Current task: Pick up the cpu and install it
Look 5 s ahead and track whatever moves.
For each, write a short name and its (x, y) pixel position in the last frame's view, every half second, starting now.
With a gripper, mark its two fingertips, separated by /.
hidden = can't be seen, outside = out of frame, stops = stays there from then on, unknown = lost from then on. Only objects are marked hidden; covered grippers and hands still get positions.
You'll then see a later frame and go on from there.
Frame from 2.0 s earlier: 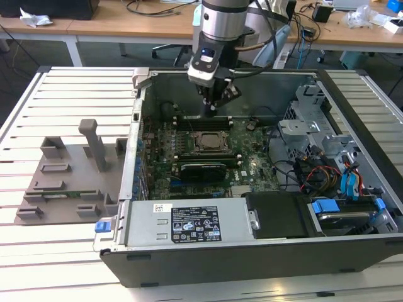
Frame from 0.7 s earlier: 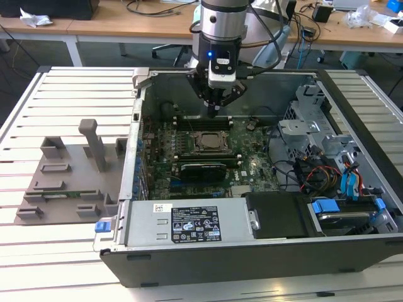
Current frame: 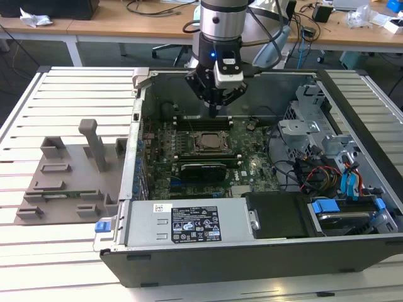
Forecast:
gripper: (213, 117)/(213, 117) (213, 117)/(213, 117) (214, 117)/(213, 117) (214, 117)/(214, 117) (215, 117)/(214, 117) (215, 116)/(215, 116) (212, 117)/(212, 117) (212, 116)/(212, 116) (210, 116)/(210, 116) (199, 116)/(199, 116) (184, 114)/(184, 114)

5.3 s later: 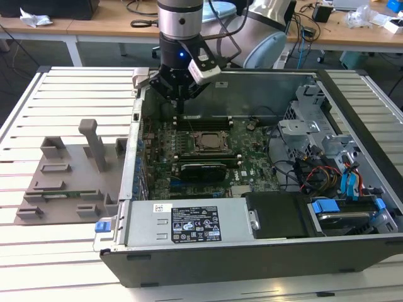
hooked metal CPU socket lever: (190, 123) (190, 123) (191, 122) (195, 120) (205, 125) stops
gripper: (180, 113)/(180, 113) (179, 114)/(179, 114) (180, 114)/(180, 114) (191, 114)/(191, 114) (200, 114)/(200, 114) (202, 114)/(202, 114) (202, 118)/(202, 118) (202, 121)/(202, 121) (201, 124)/(201, 124) stops

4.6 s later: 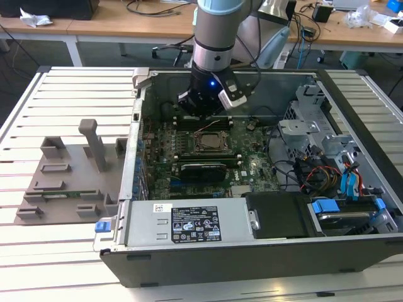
gripper: (201, 126)/(201, 126) (202, 127)/(202, 127) (205, 128)/(205, 128) (208, 129)/(208, 129) (211, 130)/(211, 130) (213, 131)/(213, 131) stops

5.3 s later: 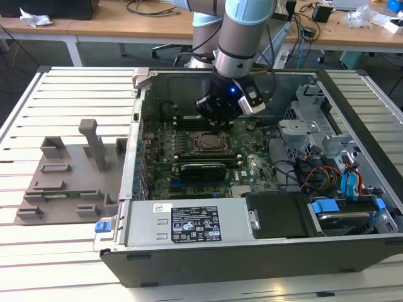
gripper: (215, 131)/(215, 131) (215, 132)/(215, 132) (215, 132)/(215, 132) (215, 131)/(215, 131) (215, 129)/(215, 129) (216, 134)/(216, 134) (217, 138)/(217, 138) (218, 133)/(218, 133) (219, 127)/(218, 127) (219, 122)/(219, 122) (220, 118)/(220, 118)

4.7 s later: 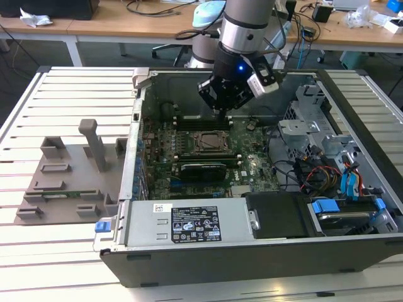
gripper: (219, 121)/(219, 121) (220, 118)/(220, 118) (222, 118)/(222, 118) (223, 118)/(223, 118) (223, 118)/(223, 118) (223, 118)/(223, 118) (223, 118)/(223, 118) (224, 120)/(223, 120) (224, 122)/(224, 122) (224, 125)/(224, 125) (222, 136)/(222, 136)

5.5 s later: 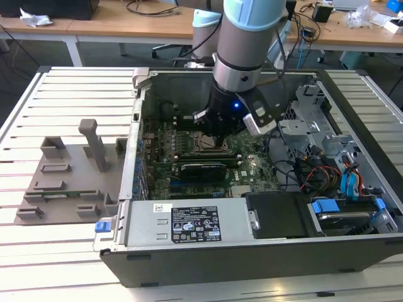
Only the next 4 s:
gripper: (218, 144)/(218, 144) (210, 148)/(210, 148) (205, 151)/(205, 151) (199, 154)/(199, 154) (195, 154)/(194, 154) (194, 153)/(194, 153) (194, 153)/(193, 153) (194, 152)/(194, 152) (196, 148)/(196, 148)

